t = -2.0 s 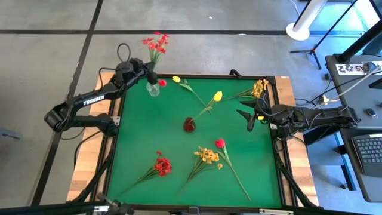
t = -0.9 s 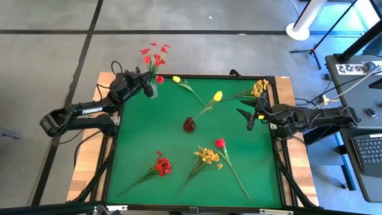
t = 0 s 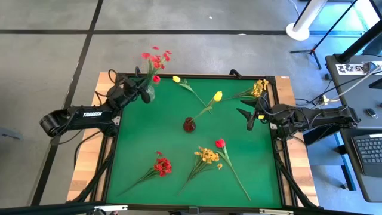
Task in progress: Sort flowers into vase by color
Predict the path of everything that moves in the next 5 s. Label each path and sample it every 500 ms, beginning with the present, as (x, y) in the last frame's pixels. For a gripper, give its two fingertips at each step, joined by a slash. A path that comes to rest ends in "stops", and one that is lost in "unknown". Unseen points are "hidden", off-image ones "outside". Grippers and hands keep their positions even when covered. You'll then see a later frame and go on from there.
yellow tulip: (190, 91) (190, 91) (190, 91) (190, 91) (190, 91) (190, 91) (190, 91) (190, 92) (195, 85) (205, 63) (212, 60)
robot's left gripper: (148, 77)/(150, 79) (140, 73)/(147, 77) (142, 76)/(147, 82) (147, 88)/(150, 96) (150, 91)/(153, 100) (150, 91)/(153, 99) (152, 93)/(154, 102) (151, 93)/(154, 101) (152, 93)/(154, 101) (152, 94)/(154, 102) (158, 99)/(160, 107)
robot's right gripper: (237, 108)/(241, 101) (237, 108)/(241, 101) (232, 111)/(236, 105) (221, 105)/(225, 99) (216, 95)/(220, 92) (201, 95)/(205, 91) (197, 99)/(201, 94) (202, 102)/(203, 100) (206, 93)/(206, 93) (219, 76)/(219, 76) (226, 80)/(226, 80)

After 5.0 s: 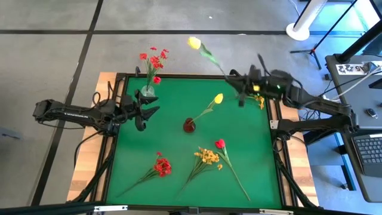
yellow tulip: (212, 60) (202, 85) (196, 98) (193, 102) (191, 104) (182, 104) (177, 103) (178, 107) (178, 109) (178, 112) (173, 111)
robot's left gripper: (158, 99)/(160, 107) (180, 105)/(180, 115) (194, 95)/(196, 105) (193, 93)/(195, 102) (193, 93)/(195, 98) (190, 97)/(190, 97) (178, 94)/(178, 95) (182, 99)/(182, 99) (187, 104)/(188, 105) (183, 102)/(186, 110) (169, 95)/(174, 106)
robot's right gripper: (226, 80)/(226, 80) (215, 105)/(215, 105) (211, 113)/(211, 113) (210, 114)/(210, 114) (207, 117)/(207, 117) (215, 115)/(215, 111) (231, 109)/(232, 101) (234, 105)/(236, 98) stops

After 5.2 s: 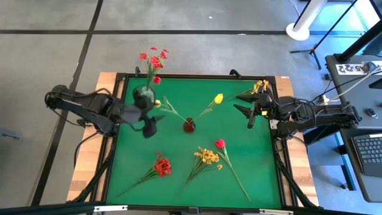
sparse red flower bunch: (153, 66) (153, 66) (153, 66) (153, 66) (153, 66) (153, 66) (153, 66) (153, 66) (153, 66) (152, 65) (143, 64)
red tulip: (153, 82) (153, 82) (153, 82) (153, 82) (153, 82) (153, 82) (153, 82) (154, 81) (155, 76) (153, 71) (151, 69)
dense red flower bunch: (152, 172) (152, 172) (152, 172) (150, 171) (149, 153) (143, 122) (127, 75) (146, 62) (145, 56) (145, 62) (144, 67)
robot's left gripper: (160, 106)/(164, 117) (152, 148)/(154, 159) (145, 173)/(149, 182) (144, 168)/(148, 176) (151, 160)/(151, 160) (150, 121)/(151, 121) (130, 73)/(131, 73) (151, 63)/(151, 63) (151, 55)/(152, 55) (148, 64)/(149, 64) (146, 70)/(147, 70)

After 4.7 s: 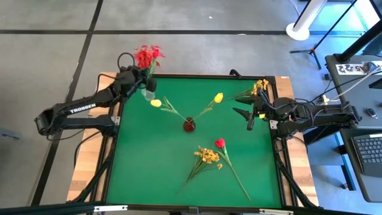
sparse red flower bunch: (149, 64) (140, 64) stops
dense red flower bunch: (144, 65) (144, 68) (144, 71) (146, 73) stops
yellow-orange flower bunch: (202, 164) (202, 164) (202, 164) (202, 164) (202, 164) (202, 164) (202, 164) (202, 164) (202, 163) (204, 164) (198, 147)
robot's left gripper: (147, 68)/(147, 68) (147, 71)/(149, 72) (141, 69)/(150, 75) (135, 73)/(145, 79) (129, 84)/(139, 90) (149, 112)/(153, 120) (173, 146)/(175, 157) (189, 163)/(190, 173) (195, 168)/(197, 178) (195, 168)/(196, 170) (190, 153)/(190, 153)
robot's right gripper: (233, 108)/(235, 101) (233, 108)/(235, 100) (233, 108)/(235, 100) (233, 108)/(235, 100) (234, 107)/(237, 100) (235, 119)/(237, 112) (234, 118)/(237, 112) (234, 115)/(238, 108) (234, 115)/(237, 109) (234, 118)/(237, 111) (237, 115)/(240, 108)

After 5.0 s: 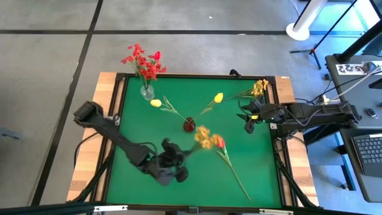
yellow-orange flower bunch: (198, 147) (205, 136) (198, 121) (201, 106) (204, 102) (201, 108) (201, 119) (207, 123) (211, 122) (208, 115) (204, 114)
robot's left gripper: (190, 153)/(190, 153) (198, 143)/(198, 143) (197, 127)/(197, 127) (201, 111)/(201, 111) (202, 107)/(202, 107) (200, 109)/(200, 109) (200, 122)/(200, 122) (207, 129)/(207, 129) (208, 131)/(208, 131) (193, 125)/(197, 131) (175, 137)/(180, 144)
robot's right gripper: (237, 115)/(240, 108) (238, 114)/(241, 108) (237, 114)/(240, 108) (237, 114)/(240, 108) (237, 115)/(240, 108) (236, 116)/(238, 109) (232, 122)/(230, 114) (215, 133)/(212, 125) (212, 127)/(212, 125) (211, 120)/(211, 120) (202, 115)/(202, 115)

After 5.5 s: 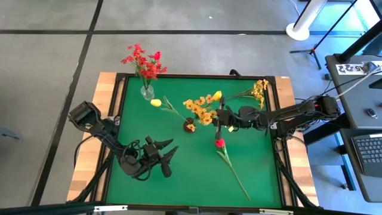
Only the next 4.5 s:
yellow-orange flower bunch: (200, 112) (198, 118) (194, 118) (197, 118) (200, 119) stops
robot's right gripper: (200, 115)/(200, 115) (199, 121)/(201, 112) (204, 128)/(205, 112) (227, 125)/(230, 109) (242, 134)/(249, 123) (233, 154)/(237, 144) (235, 124)/(244, 115) (241, 104)/(251, 95) (239, 100)/(248, 91) (245, 100)/(248, 98)

